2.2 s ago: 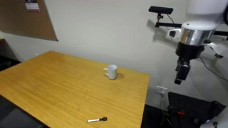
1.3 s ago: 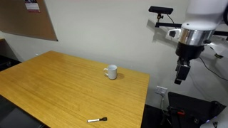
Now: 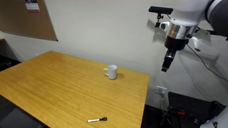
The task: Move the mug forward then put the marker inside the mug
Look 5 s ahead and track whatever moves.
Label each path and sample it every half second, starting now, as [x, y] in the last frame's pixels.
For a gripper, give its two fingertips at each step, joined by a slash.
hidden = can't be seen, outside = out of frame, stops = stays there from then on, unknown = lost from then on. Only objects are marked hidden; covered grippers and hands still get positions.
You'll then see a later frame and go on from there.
gripper: [167, 60]/[163, 70] [157, 55]/[154, 64] [151, 50]/[148, 59] [144, 53]/[141, 61] [141, 55]/[138, 63] [141, 55]/[138, 63] [136, 57]/[133, 65] [132, 57]/[129, 65] [128, 58]/[126, 66] [125, 57]/[123, 64] [124, 56]/[121, 63]

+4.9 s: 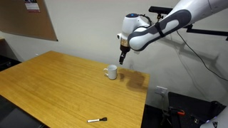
gripper: [124, 56]/[121, 64] [123, 58]/[120, 65] [120, 60]/[116, 67] [117, 62]/[114, 68] [115, 64]/[112, 70] [114, 65]/[111, 72] [113, 67]/[111, 73] [113, 68]/[111, 74] [112, 71]/[111, 74] [111, 72]/[111, 73] [111, 73]/[111, 73]

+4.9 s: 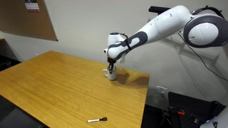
white mug: [111, 73] [109, 74] [107, 76] [105, 77] [104, 78] stops
gripper: [111, 72]/[111, 73] [109, 74]/[109, 75] [107, 76]/[107, 76] [105, 77]/[105, 78] [104, 78]/[104, 79] [103, 79]/[103, 80] [102, 79]/[102, 80] [102, 79]/[102, 80] [102, 74]/[102, 79] [102, 70]/[102, 77] [102, 68]/[102, 75]

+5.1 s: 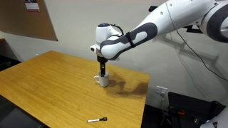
gripper: [102, 68]/[103, 76] [103, 74]/[104, 83] [103, 82]/[104, 92] [104, 85]/[105, 96] [102, 87]/[104, 99] [100, 94]/[102, 106] [98, 99]/[99, 112] [98, 105]/[98, 119] [99, 108]/[100, 122] [100, 110]/[101, 124] [99, 111]/[99, 125]

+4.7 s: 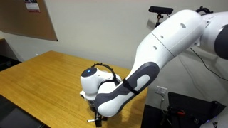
white marker with black cap: [97, 120] [97, 120] [97, 120] [97, 120] [97, 120] [95, 115] [92, 108] [91, 100] [90, 92] [90, 89] [90, 85]
gripper: [100, 111]/[100, 125] [98, 111]/[98, 125] [97, 113]/[97, 125] [96, 115]/[97, 125] [96, 119]/[96, 121] [94, 117]/[94, 119] [91, 107]/[91, 109] [90, 100]/[89, 102] [90, 91]/[90, 93] [91, 90]/[91, 91] [90, 85]/[89, 86]

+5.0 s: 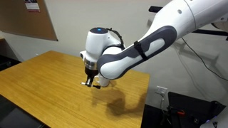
white marker with black cap: [90, 85] [91, 80] [91, 74] hidden hidden hidden hidden hidden hidden hidden hidden
gripper: [90, 85]/[89, 86] [90, 79]/[90, 81] [90, 73]/[90, 74] [90, 67]/[89, 68] [90, 61]/[89, 62] [93, 58]/[92, 59] [95, 57]/[94, 58] [95, 58]/[94, 59] [97, 60]/[95, 60] [100, 60]/[99, 60] [102, 60]/[101, 60]

